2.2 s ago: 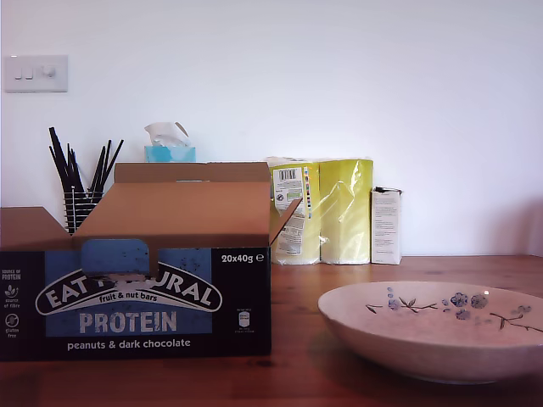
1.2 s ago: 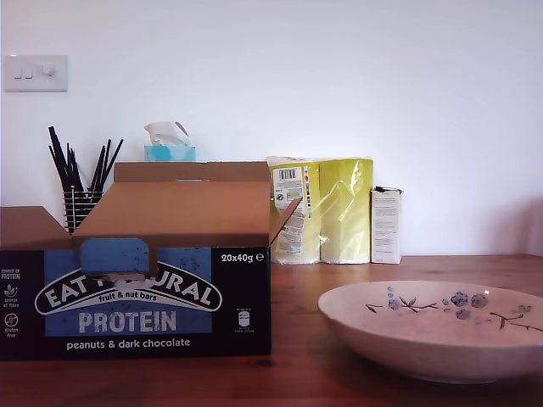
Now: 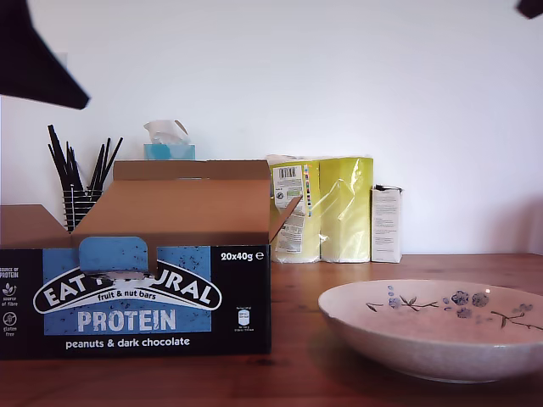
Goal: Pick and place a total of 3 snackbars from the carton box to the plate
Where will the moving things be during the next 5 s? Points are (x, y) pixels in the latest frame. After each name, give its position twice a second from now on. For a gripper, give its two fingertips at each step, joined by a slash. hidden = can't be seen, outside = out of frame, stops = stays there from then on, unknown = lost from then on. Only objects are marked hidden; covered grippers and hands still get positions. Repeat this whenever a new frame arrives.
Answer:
blue wrapped snack bar: hidden hidden hidden hidden hidden hidden hidden hidden hidden (157, 214) (256, 120)
left gripper: (82, 107)/(88, 99) (106, 120)/(112, 113) (117, 166)/(135, 155) (125, 219)/(157, 204) (132, 273)/(179, 253) (141, 284)/(178, 269) (152, 297)/(177, 287) (156, 297)/(172, 290) (150, 287)/(169, 283) (140, 213)/(177, 216) (236, 114)/(276, 117)
right gripper: (518, 8)/(528, 18) (466, 16)/(478, 26) (453, 15)/(465, 25) (450, 13)/(462, 23) (447, 11)/(458, 21) (447, 11)/(458, 21) (447, 11)/(458, 21) (440, 3)/(450, 14) (440, 4)/(451, 14) (451, 6)/(463, 16) (485, 1)/(497, 11)

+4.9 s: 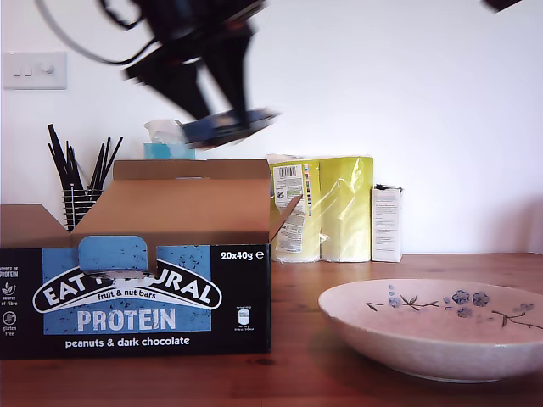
blue wrapped snack bar: (227, 128) (372, 89) (472, 237) (482, 286) (490, 326) stops
left gripper: (206, 119)/(246, 125) (356, 96)/(396, 84) (452, 234)/(501, 237) (458, 270)/(511, 274) (453, 273)/(504, 276) (402, 140)/(425, 139) (322, 99)/(329, 95) (234, 166)/(244, 162) (210, 194)/(237, 189) (207, 226)/(250, 218) (211, 252)/(256, 244)

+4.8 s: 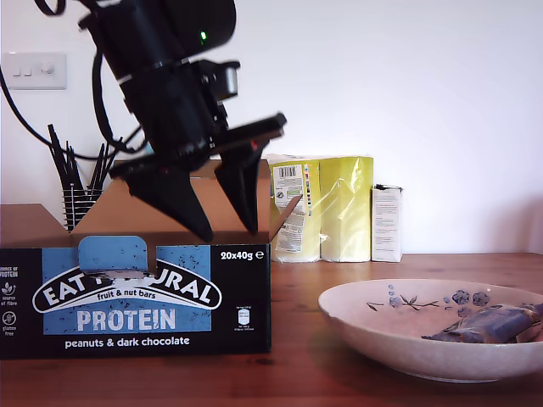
black and blue carton box: (137, 265) (137, 265) (132, 264) (129, 263) (129, 263) (129, 263) (127, 263) (122, 263) (110, 263) (107, 262) (104, 262)
left gripper: (209, 241)/(255, 232) (213, 263)/(258, 255) (205, 249)/(249, 242) (195, 222)/(237, 213) (162, 237)/(206, 231) (166, 275)/(209, 269) (166, 282)/(206, 277) (157, 285)/(196, 282) (134, 279)/(174, 281) (121, 278)/(163, 278) (108, 277)/(152, 276)

